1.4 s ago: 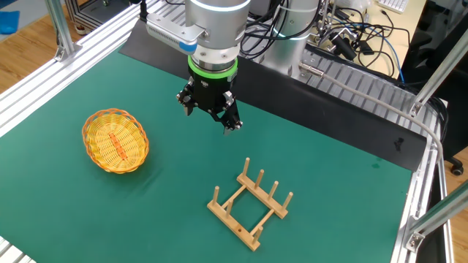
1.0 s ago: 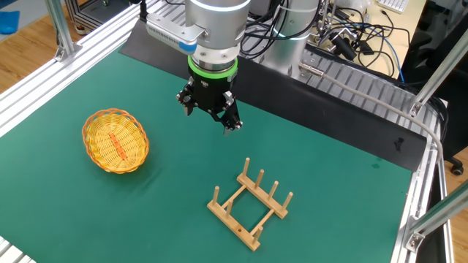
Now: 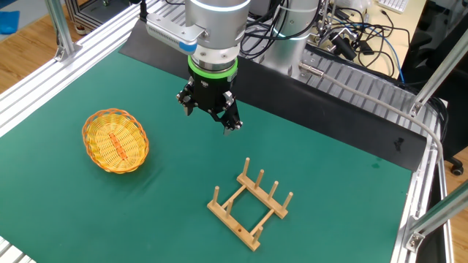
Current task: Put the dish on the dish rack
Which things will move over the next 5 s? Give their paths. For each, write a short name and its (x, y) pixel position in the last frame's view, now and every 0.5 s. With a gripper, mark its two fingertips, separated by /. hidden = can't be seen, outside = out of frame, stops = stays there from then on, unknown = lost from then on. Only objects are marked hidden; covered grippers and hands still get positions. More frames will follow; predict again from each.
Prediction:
gripper: (226, 132)/(191, 113) (226, 133)/(193, 114) (220, 133)/(206, 121) (207, 126)/(206, 125) (201, 122)/(201, 122) (189, 116)/(189, 116) (175, 113)/(175, 113) stops

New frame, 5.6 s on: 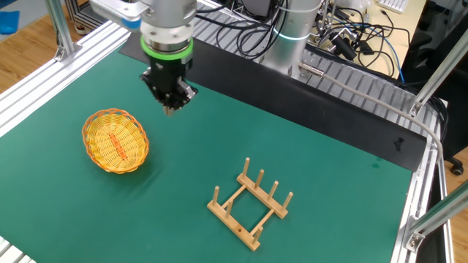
gripper: (167, 113)/(167, 113) (142, 113)/(142, 113) (109, 108)/(108, 108) (103, 110)/(89, 106) (103, 109)/(84, 103) (104, 109)/(85, 102) (102, 110)/(83, 104) (102, 110)/(83, 104) (104, 110)/(82, 103) (95, 125)/(79, 120) (99, 124)/(85, 119)

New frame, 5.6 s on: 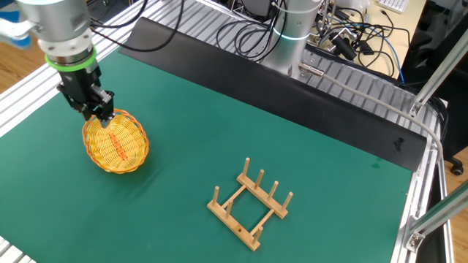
gripper: (102, 126)/(89, 120) (105, 124)/(91, 118) (104, 124)/(90, 119) (102, 125)/(90, 119) (105, 128)/(90, 118) (107, 132)/(88, 122) (100, 139)/(79, 131) (101, 143)/(79, 136) (104, 154)/(82, 147) (106, 161)/(84, 154) (108, 166)/(87, 159)

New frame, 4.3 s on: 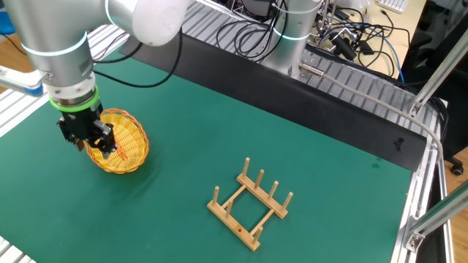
yellow woven basket dish: (116, 141) (116, 140) (116, 141) (117, 145) (118, 146) (124, 150) (132, 163) (137, 163) (140, 157) (141, 156) (148, 151)
gripper: (106, 156)/(84, 149) (107, 163)/(86, 157) (109, 168)/(87, 161) (114, 171)/(86, 163) (113, 173)/(88, 165) (107, 170)/(90, 165) (101, 166)/(98, 165) (108, 160)/(107, 160) (108, 155)/(107, 154) (110, 149)/(110, 148) (118, 139)/(117, 139)

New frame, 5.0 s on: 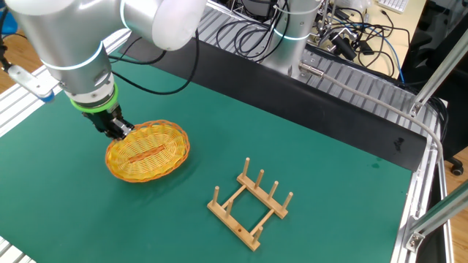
yellow woven basket dish: (148, 151) (153, 148) (159, 145) (164, 144) (164, 144) (163, 146) (155, 149) stops
gripper: (118, 139)/(117, 139) (125, 131)/(125, 130) (134, 127)/(133, 126) (136, 126)/(136, 125) (137, 126)/(136, 125) (137, 125)/(136, 124) (142, 106)/(141, 106) (138, 108)/(132, 102) (140, 109)/(132, 99) (140, 114)/(132, 104) (140, 114)/(132, 104)

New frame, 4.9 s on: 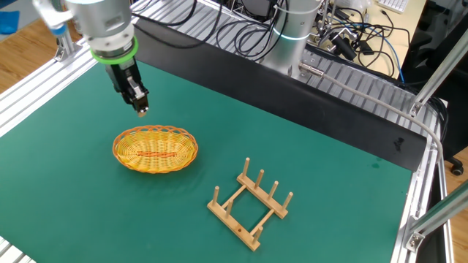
gripper: (141, 113)/(133, 103) (141, 114)/(132, 104) (144, 120)/(136, 110) (143, 126)/(136, 117) (137, 136)/(130, 127) (133, 138)/(125, 129) (134, 140)/(127, 132) (138, 148)/(127, 137) (137, 144)/(129, 136) (135, 139)/(134, 137) (139, 135)/(138, 134)

